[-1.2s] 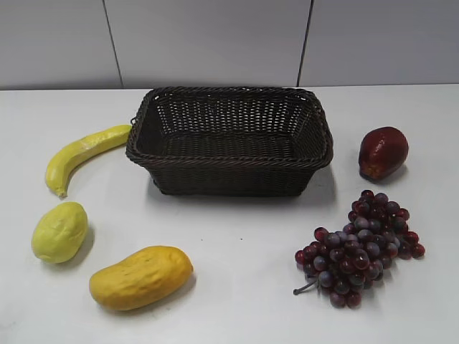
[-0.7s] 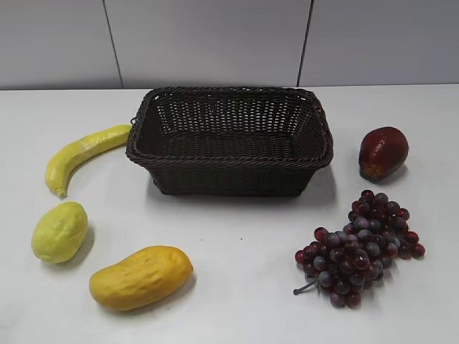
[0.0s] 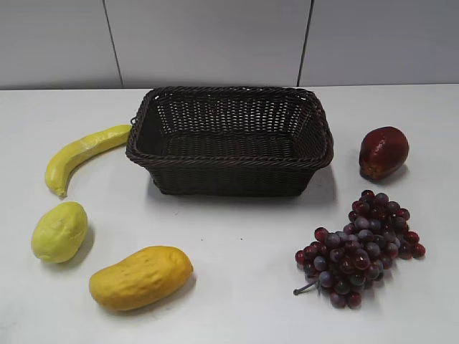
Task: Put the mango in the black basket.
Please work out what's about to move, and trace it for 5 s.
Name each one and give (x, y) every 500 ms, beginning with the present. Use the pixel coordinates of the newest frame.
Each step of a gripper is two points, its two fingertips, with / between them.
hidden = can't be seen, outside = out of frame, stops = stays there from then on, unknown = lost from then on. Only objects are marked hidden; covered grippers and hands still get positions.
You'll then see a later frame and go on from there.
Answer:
orange-yellow mango: (141, 278) (141, 278) (141, 278) (141, 278) (141, 275) (171, 189) (221, 98) (235, 137) (237, 145) stops
robot's left gripper: outside outside (75, 173)/(96, 210) (138, 241)/(149, 289) (146, 258)/(157, 302) (172, 203)/(184, 236) (229, 64)/(256, 82) (233, 135)/(260, 152) (209, 35)/(240, 52) (38, 52)/(74, 74) outside

